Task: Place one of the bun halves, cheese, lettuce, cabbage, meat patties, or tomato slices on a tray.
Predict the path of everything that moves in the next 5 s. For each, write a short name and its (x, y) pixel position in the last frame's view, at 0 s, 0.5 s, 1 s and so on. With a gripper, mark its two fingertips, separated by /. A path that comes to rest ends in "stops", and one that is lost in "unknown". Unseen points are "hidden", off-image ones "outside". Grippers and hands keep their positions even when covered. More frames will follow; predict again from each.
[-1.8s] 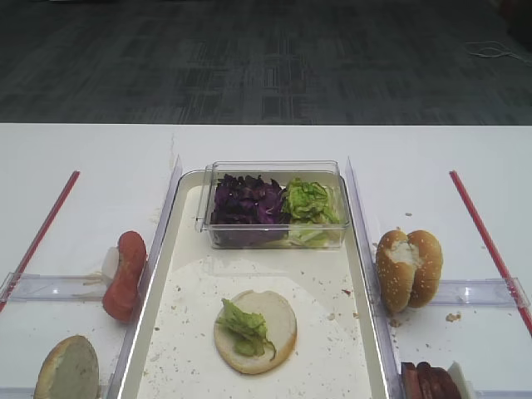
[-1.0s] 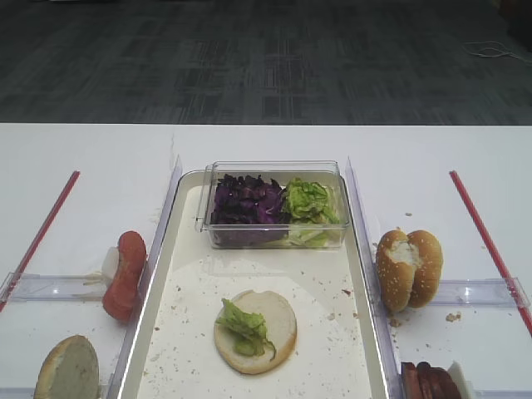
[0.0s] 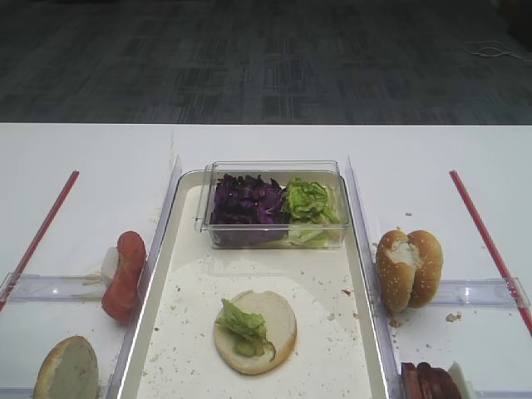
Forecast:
red tomato slice: (128, 271) (128, 271) (128, 271) (128, 271) (128, 271) (128, 271) (128, 271) (128, 271) (128, 271) (132, 245) (193, 243)
robot's left gripper: outside outside/(20, 261) outside/(35, 246) (89, 253)/(136, 261) (109, 254)/(156, 259) (118, 270)/(161, 273) (122, 272)/(162, 276) (128, 280)/(157, 284) (136, 279)/(139, 280) (139, 254)/(141, 254) (187, 257)/(188, 257)

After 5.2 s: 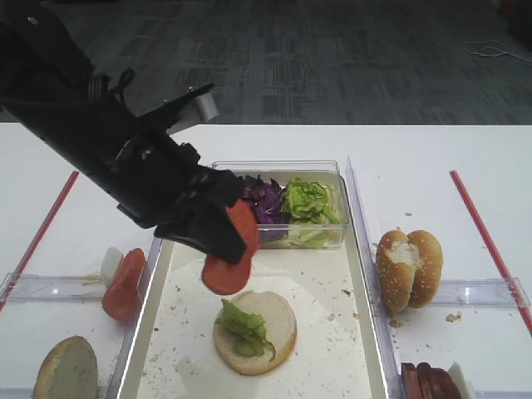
red tomato slice: (231, 248) (267, 253) (264, 295) (262, 299) (255, 305) (269, 321) (270, 325) (263, 325) (261, 324) stops
robot's left gripper: (243, 256)/(245, 256) (277, 263)/(278, 263) (274, 305)/(275, 305) (271, 308)/(273, 307) (261, 312)/(284, 304) (275, 328)/(302, 321) (274, 327)/(302, 321) (270, 328)/(302, 321) (266, 323)/(297, 316) (246, 302)/(275, 292) (240, 287)/(269, 276)

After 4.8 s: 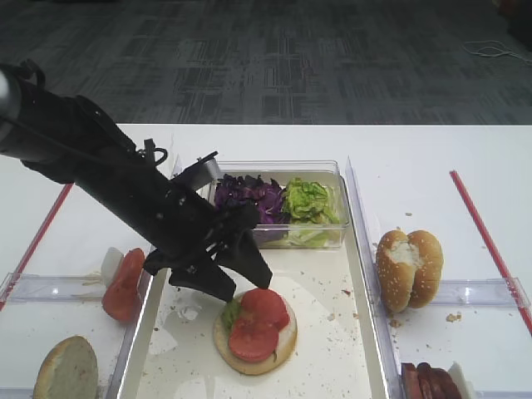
robot's left gripper: (239, 296)/(268, 285) (246, 245)/(276, 235) (232, 212)/(263, 204) (122, 239)/(154, 250) (81, 236)/(115, 250) outside/(8, 219) outside/(13, 221) outside outside outside outside

